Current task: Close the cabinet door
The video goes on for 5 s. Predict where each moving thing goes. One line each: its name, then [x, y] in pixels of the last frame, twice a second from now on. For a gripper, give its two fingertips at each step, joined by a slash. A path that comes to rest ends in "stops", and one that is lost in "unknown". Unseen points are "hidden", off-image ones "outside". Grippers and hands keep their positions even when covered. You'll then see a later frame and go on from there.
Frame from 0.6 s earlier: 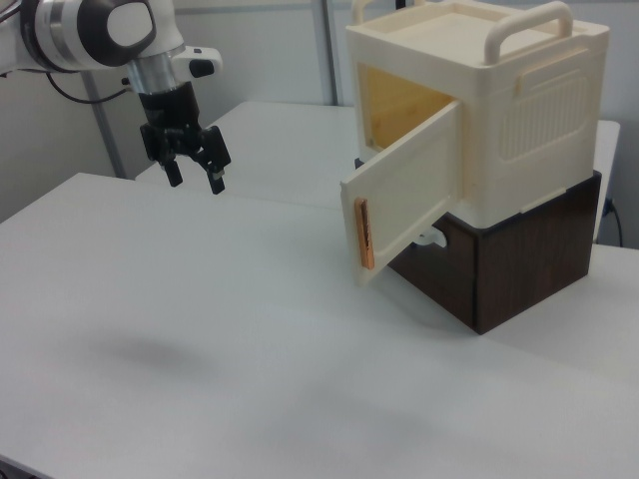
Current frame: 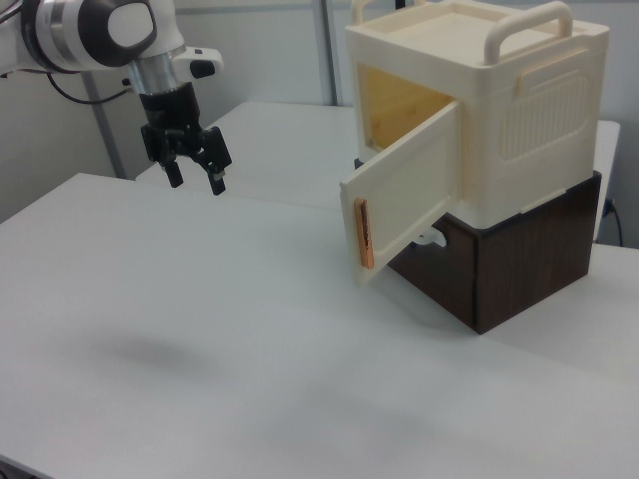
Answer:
cream cabinet door with orange handle: [402, 191] [402, 191] [402, 191] [402, 191] [402, 191] [402, 191] [402, 191] [401, 185] [397, 167] [392, 149] [392, 136]
gripper: [219, 192]/[180, 186] [208, 198]/[195, 196] [204, 196]/[204, 196] [239, 160]/[239, 160] [293, 128]/[292, 128] [365, 127]/[364, 127] [407, 155]/[406, 155] [399, 176]/[399, 176] [387, 125]/[387, 125] [390, 130]/[389, 130] [402, 112]/[401, 112]

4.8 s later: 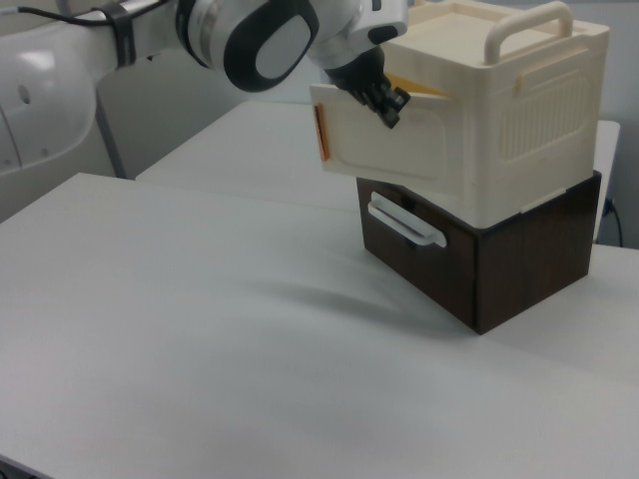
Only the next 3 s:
cream cabinet door with orange handle: [389, 138] [397, 134] [404, 130] [411, 127] stops
gripper: [395, 122]/[394, 122] [409, 108]/[409, 108] [407, 115]/[407, 115] [316, 158]/[316, 158] [223, 183]/[223, 183] [205, 191]/[193, 190] [227, 190]/[183, 189]

